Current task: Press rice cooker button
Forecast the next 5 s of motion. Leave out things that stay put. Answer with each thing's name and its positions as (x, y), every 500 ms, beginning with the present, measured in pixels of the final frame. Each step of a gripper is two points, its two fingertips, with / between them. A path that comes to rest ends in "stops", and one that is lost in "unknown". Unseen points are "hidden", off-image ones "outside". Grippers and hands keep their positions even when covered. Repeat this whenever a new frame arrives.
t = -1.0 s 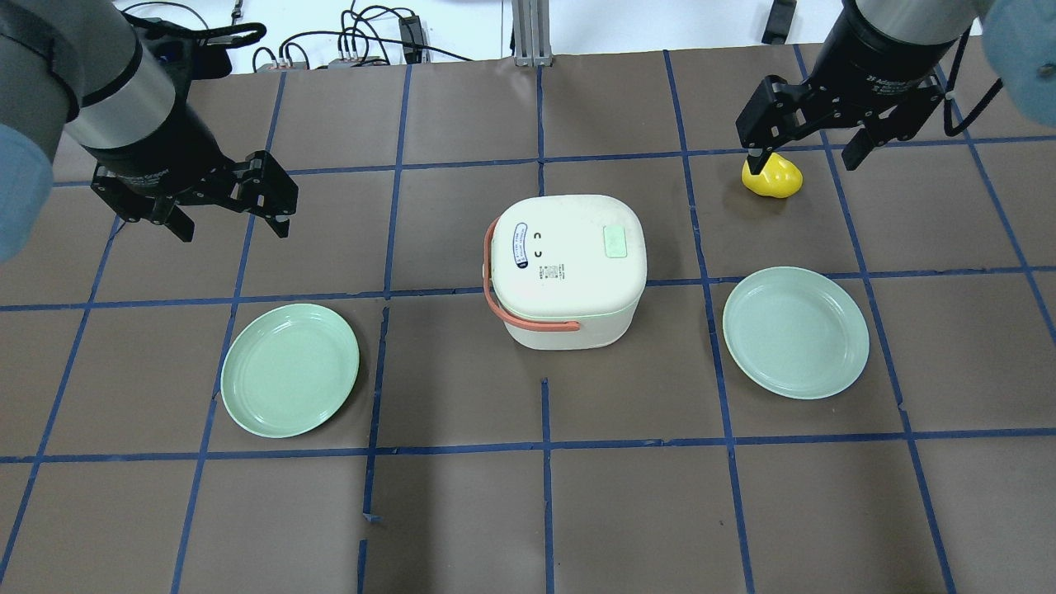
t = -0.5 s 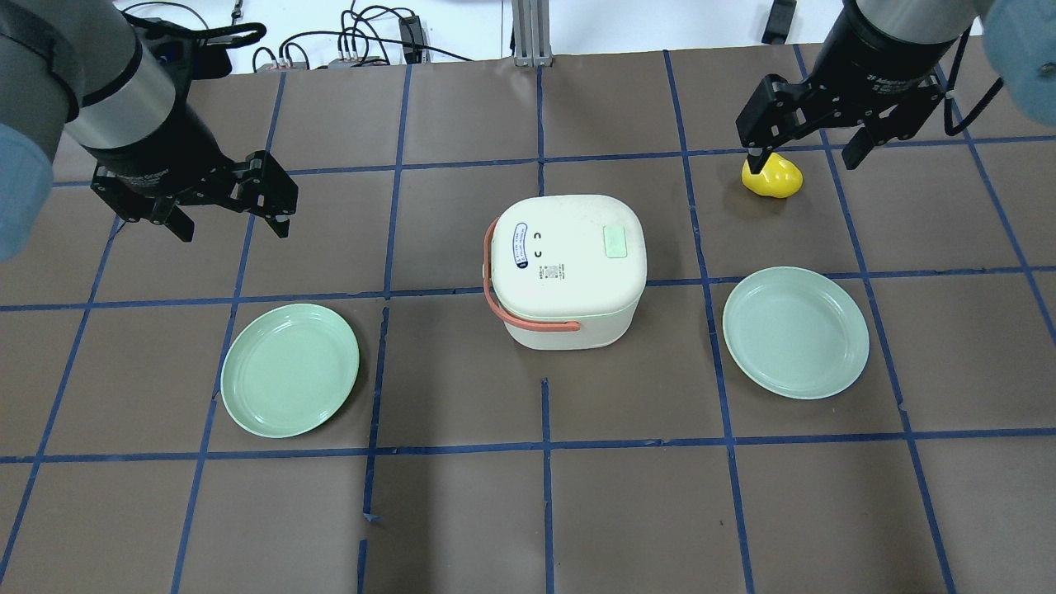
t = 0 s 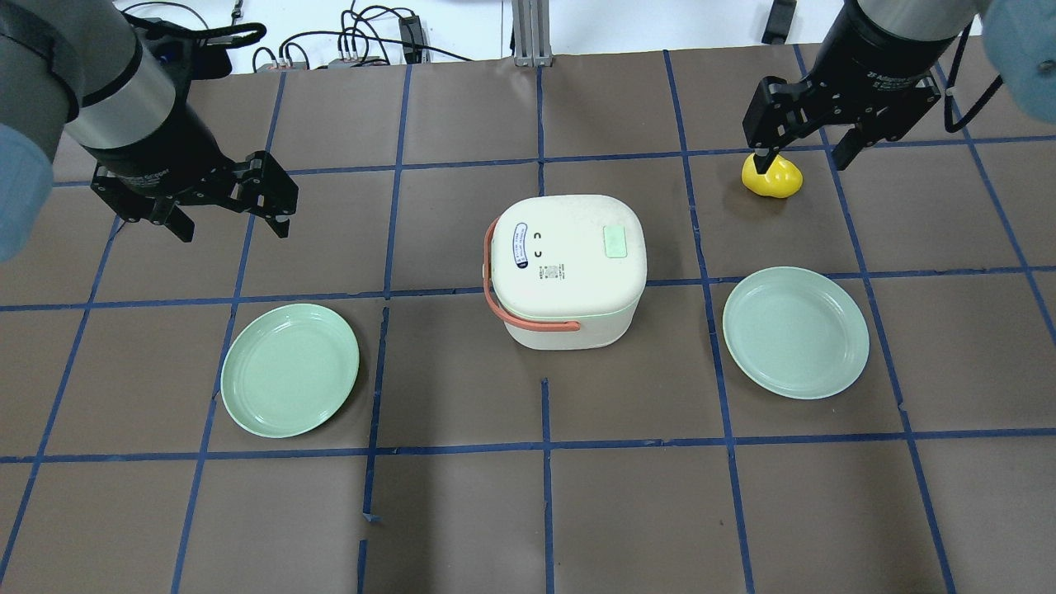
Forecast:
robot's right gripper: (759, 164)/(840, 161) (767, 170)/(785, 170) (719, 182)/(720, 182) (676, 192)/(676, 192) (646, 198)/(646, 198) (628, 219)/(628, 219) (621, 224)/(622, 224) (615, 223)/(615, 223) stops

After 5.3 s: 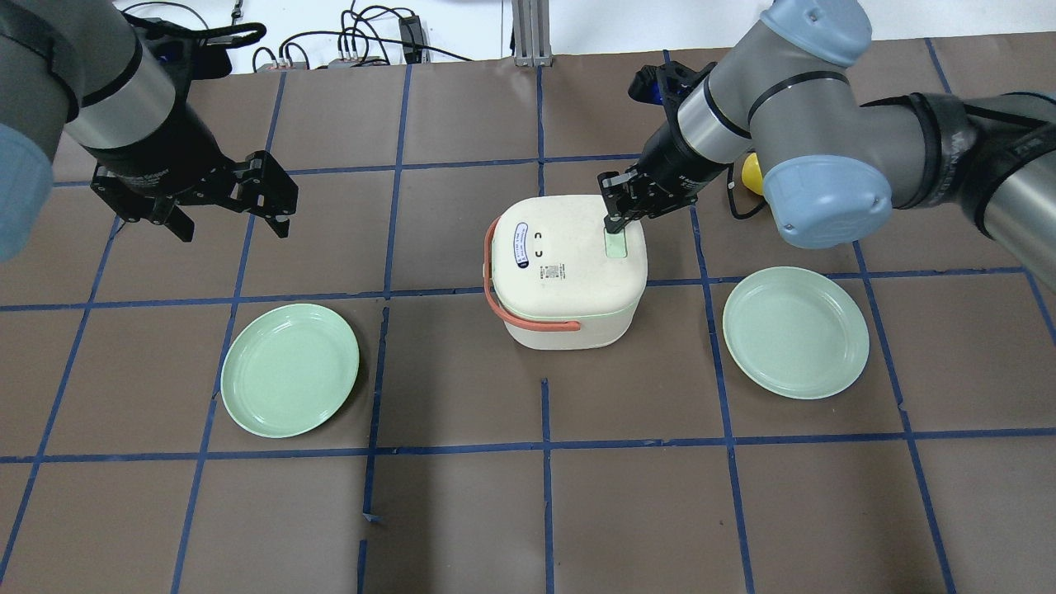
white rice cooker lid: (568, 257) (568, 257) (569, 254) (568, 249) (551, 231) (498, 214) stops
robot's right gripper: (612, 224)/(612, 224) (612, 223)/(612, 223) (612, 223)/(612, 223) (607, 220)/(627, 221) (620, 193)/(686, 193) (692, 137)/(773, 135) (742, 120)/(829, 122) (759, 156)/(848, 157) (754, 162)/(843, 163) (753, 168)/(842, 169) (753, 172)/(841, 173)

